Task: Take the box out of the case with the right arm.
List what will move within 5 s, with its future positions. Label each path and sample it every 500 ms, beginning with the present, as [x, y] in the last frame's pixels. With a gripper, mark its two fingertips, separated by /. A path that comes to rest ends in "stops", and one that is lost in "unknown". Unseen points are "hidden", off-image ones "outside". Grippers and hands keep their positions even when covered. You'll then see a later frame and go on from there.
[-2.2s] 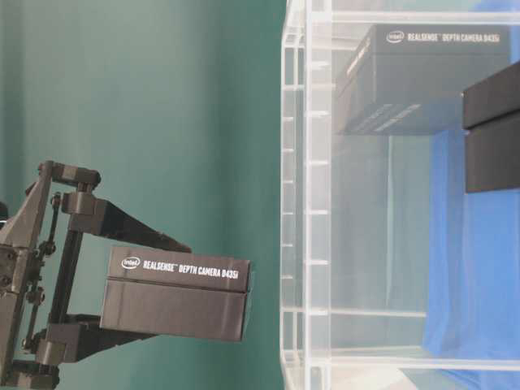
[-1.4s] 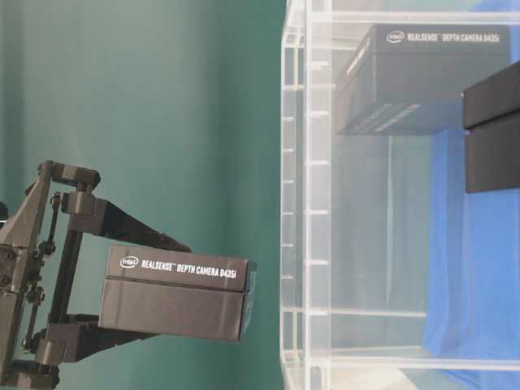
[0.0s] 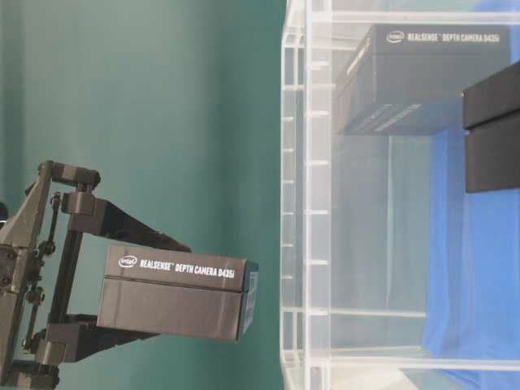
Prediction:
black RealSense camera box: [179, 292] [179, 292] [178, 295] [167, 312] [135, 337] [140, 340] [144, 344] [271, 353] [476, 366] [494, 357] [497, 352]
robot's right gripper: [159, 322]/[174, 251] [158, 322]/[174, 251] [158, 322]/[174, 251] [150, 333]/[168, 256] [106, 366]/[136, 262] [83, 365]/[118, 241] [86, 364]/[120, 241] outside/[269, 265] outside/[486, 315] outside outside

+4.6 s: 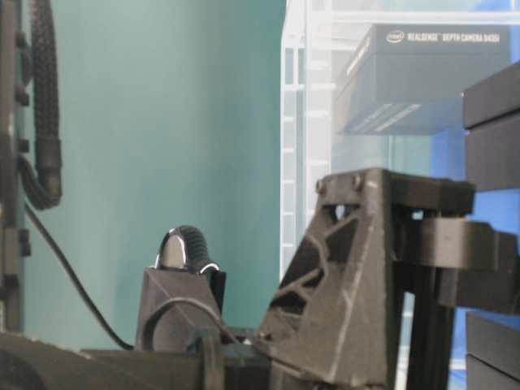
robot's right gripper: outside outside outside/[366, 267] [328, 327]/[339, 163] [266, 17]/outside outside outside outside outside outside [247, 88]/[264, 1]

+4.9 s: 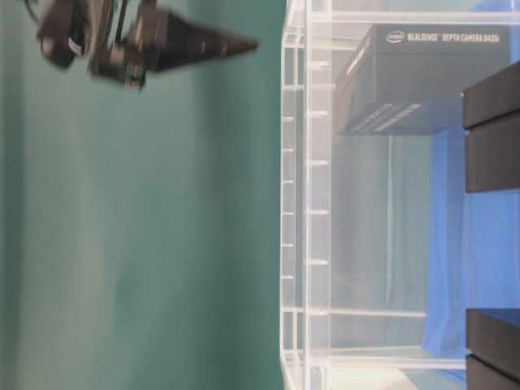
robot's right gripper: [248, 67]/outside [242, 131]/[261, 44] [248, 135]/[266, 48] [249, 135]/[266, 48] [250, 136]/[267, 48] [250, 136]/[267, 48] [250, 135]/[267, 48] [250, 136]/[267, 48] [304, 136]/[315, 51] [348, 141]/[357, 57] [361, 144]/[370, 59]

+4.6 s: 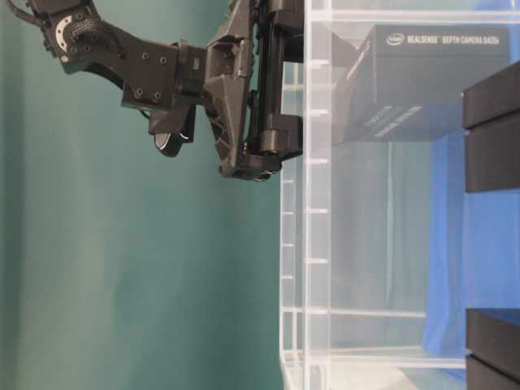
black RealSense camera box: [419, 85] [419, 83] [420, 79] [421, 79] [373, 78] [276, 78] [223, 74] [213, 70] stops
robot's right gripper: [356, 143]/[364, 59] [360, 144]/[370, 59] [365, 123]/[371, 57] [363, 127]/[369, 61] [313, 123]/[318, 58] [208, 121]/[213, 56] [157, 119]/[163, 53] [155, 118]/[161, 53] stops

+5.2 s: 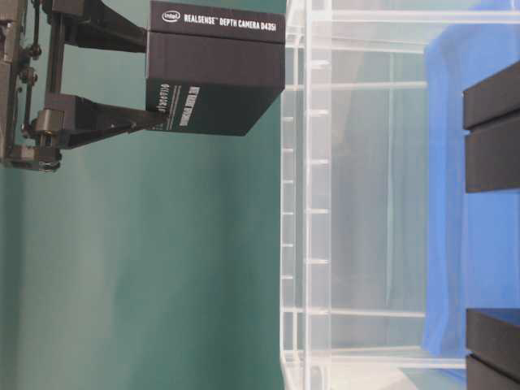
black RealSense camera box: [212, 68] [212, 68] [191, 43] [171, 18] [158, 2] [181, 1] [215, 0] hidden hidden hidden hidden
robot's right gripper: [155, 116]/[160, 50] [155, 116]/[160, 50] [134, 91]/[140, 16] [94, 9]/outside outside outside outside outside outside outside outside

